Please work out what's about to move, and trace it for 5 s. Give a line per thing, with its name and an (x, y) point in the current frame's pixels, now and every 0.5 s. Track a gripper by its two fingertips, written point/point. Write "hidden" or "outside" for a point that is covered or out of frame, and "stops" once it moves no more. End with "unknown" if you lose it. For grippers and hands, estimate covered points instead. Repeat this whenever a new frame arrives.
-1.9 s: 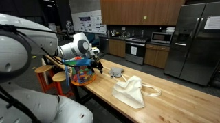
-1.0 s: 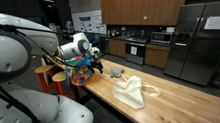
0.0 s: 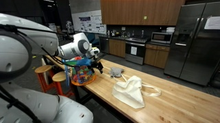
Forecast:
gripper: (102, 73)/(95, 73) (104, 75)/(97, 73) (114, 79)/(107, 76) (124, 80)/(117, 78) (125, 82)/(117, 80) (131, 81)/(122, 79) (136, 80)/(127, 77) (136, 80)/(127, 77) (136, 80)/(127, 77) (136, 80)/(127, 77) (133, 77)/(124, 75)

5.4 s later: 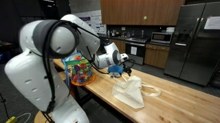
cream canvas tote bag: (131, 92) (131, 92) (131, 92) (131, 92) (134, 93) (137, 96) (147, 103) (150, 97) (139, 84) (129, 79) (129, 81)
grey plush toy: (116, 72) (116, 72) (116, 72) (116, 72) (118, 74) (121, 76) (128, 79) (129, 80) (122, 75) (117, 72) (118, 73)
gripper: (130, 76)/(122, 75) (135, 79)/(127, 79) (139, 80)/(133, 80) (139, 80)/(137, 80) (140, 78)/(140, 78) (151, 85)/(151, 84) (166, 94)/(165, 94) (157, 80)/(157, 80) (136, 65)/(136, 66) (120, 66)/(120, 67) (117, 76)/(117, 76)

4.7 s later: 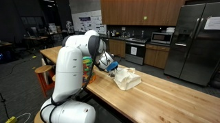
cream canvas tote bag: (126, 79) (130, 82) (138, 88) (146, 96) (151, 102) (155, 106) (157, 107) (159, 106) (155, 99) (147, 90) (136, 82)
grey plush toy: (116, 72) (119, 74) (128, 77) (141, 80) (150, 83) (155, 86) (157, 87) (157, 86) (151, 83) (141, 77) (127, 73)
gripper: (117, 70)/(117, 70) (120, 77)/(119, 77) (128, 80)/(128, 80) (139, 85)/(139, 85) (146, 89)/(146, 89) (151, 92)/(151, 92) (155, 95)/(155, 94) (156, 94)/(156, 94) (151, 88)/(151, 88) (140, 82)/(140, 81) (126, 76)/(126, 76)

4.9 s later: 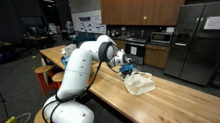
cream canvas tote bag: (139, 84) (127, 78) (126, 82) (129, 90) (133, 100) (139, 108) (143, 111) (146, 113) (146, 112) (147, 112) (153, 111)
grey plush toy: (131, 74) (116, 71) (114, 74) (116, 77) (122, 81) (129, 86) (135, 89) (139, 90) (140, 90) (142, 89) hidden
gripper: (130, 77)/(130, 77) (115, 75)/(115, 75) (111, 78)/(111, 78) (117, 84)/(116, 84) (121, 90)/(121, 90) (128, 95)/(127, 95) (133, 99)/(132, 99) (133, 100)/(133, 100) (134, 99)/(134, 99) (136, 96)/(136, 96) (142, 96)/(142, 96)

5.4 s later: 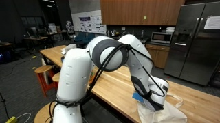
cream canvas tote bag: (162, 111) (164, 106) (153, 95) (142, 85) (137, 82) (144, 85) (156, 95) (159, 100) (153, 100) (135, 86) (131, 82)
grey plush toy: hidden (148, 87) (138, 81) (127, 76) (122, 73) (124, 74) (126, 78) (129, 82) (131, 84) (124, 78) (121, 75)
gripper: (148, 97)/(148, 96) (150, 92)/(149, 92) (141, 84)/(140, 84) (128, 78)/(128, 78) (122, 75)/(122, 75) (131, 76)/(131, 76) (142, 80)/(142, 80) (150, 89)/(150, 89) (143, 81)/(142, 81) (129, 69)/(129, 69) (121, 63)/(121, 64)

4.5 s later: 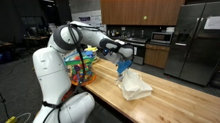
cream canvas tote bag: (134, 85) (130, 82) (131, 82) (143, 93) (150, 100) (147, 89) (130, 80) (114, 71) (112, 72) (119, 78) (129, 85)
grey plush toy: (123, 78) (120, 74) (119, 72) (123, 75) (128, 79) (127, 79) (117, 74) (108, 70) (105, 70) (108, 71) (113, 72)
gripper: (128, 68)/(128, 69) (121, 63)/(121, 64) (128, 64)/(128, 64) (145, 73)/(145, 73) (157, 80)/(156, 80) (145, 67)/(144, 68) (125, 57)/(125, 57) (110, 56)/(110, 56) (105, 58)/(105, 58) (116, 61)/(116, 61) (131, 67)/(131, 67)

